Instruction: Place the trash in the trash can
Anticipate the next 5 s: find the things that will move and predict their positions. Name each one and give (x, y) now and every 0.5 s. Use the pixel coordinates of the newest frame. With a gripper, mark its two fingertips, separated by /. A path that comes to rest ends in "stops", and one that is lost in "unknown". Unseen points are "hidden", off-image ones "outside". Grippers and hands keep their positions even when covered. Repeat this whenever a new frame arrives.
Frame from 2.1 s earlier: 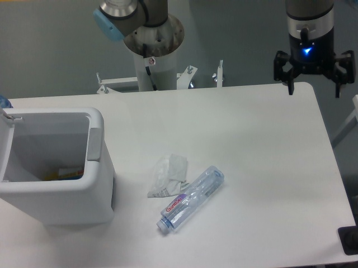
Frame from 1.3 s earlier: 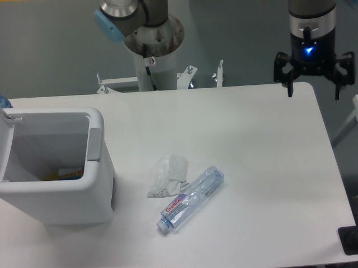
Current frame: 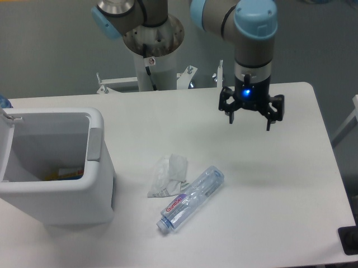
crumpled white plastic wrapper: (169, 177) (169, 177) (169, 177) (169, 177) (169, 177) (169, 178) (167, 176) (167, 167) (170, 165) (161, 163) (106, 153)
gripper: (266, 129)/(232, 121) (242, 137)/(211, 129) (216, 150)/(188, 138) (198, 155)/(172, 141) (188, 168)/(164, 153) (180, 166)/(171, 160) (179, 160)/(179, 160) (185, 151)/(185, 151) (191, 148)/(191, 148) (182, 141)/(182, 141) (124, 129)/(124, 129)

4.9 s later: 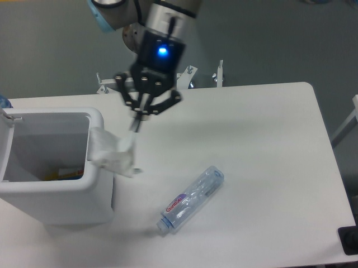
crumpled white plastic wrapper: (114, 154) (46, 147) (59, 157) (71, 167) (69, 174) stops
gripper: (132, 129)/(132, 129) (71, 128)/(71, 128) (58, 125)/(56, 124) (66, 130)/(49, 121) (73, 132)/(42, 115) (79, 135)/(39, 113) (134, 138)/(91, 122) (196, 169)/(153, 159) (227, 206)/(188, 200) (218, 223)/(184, 210) (195, 237)/(164, 221)

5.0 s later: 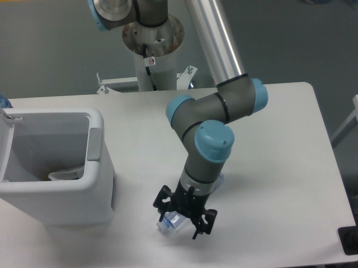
clear plastic bottle: (191, 199) (191, 199) (191, 199) (191, 199) (191, 199) (191, 199) (190, 198) (185, 194) (184, 192) (188, 191) (194, 192)
gripper: (195, 237)/(164, 221) (182, 238)/(154, 221) (177, 236)/(150, 220) (179, 236)/(153, 220) (178, 235)/(154, 220) (175, 235)/(152, 221) (170, 233)/(154, 223) (168, 232)/(157, 225) (166, 232)/(160, 227) (172, 231)/(164, 227) (178, 231)/(170, 226)

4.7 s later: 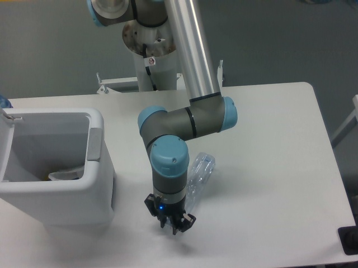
clear plastic bottle: (191, 190) (196, 193) (202, 195) (204, 201) (199, 190) (162, 167) (106, 154) (58, 146) (38, 140) (33, 142) (34, 149)
gripper: (173, 231)/(166, 227) (177, 230)/(169, 225) (191, 236)/(182, 233) (209, 248)/(196, 246) (207, 235)/(193, 234) (164, 204)/(148, 201) (87, 182)/(71, 177) (12, 165)/outside outside outside outside

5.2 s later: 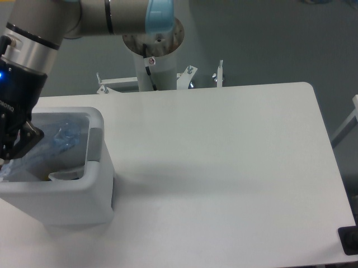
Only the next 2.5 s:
clear plastic bottle: (35, 152) (38, 155) (40, 159) (43, 160) stops
gripper: outside outside (10, 188)/outside (48, 189)/(4, 167) (168, 178)/(117, 167) (290, 150)/(239, 153)

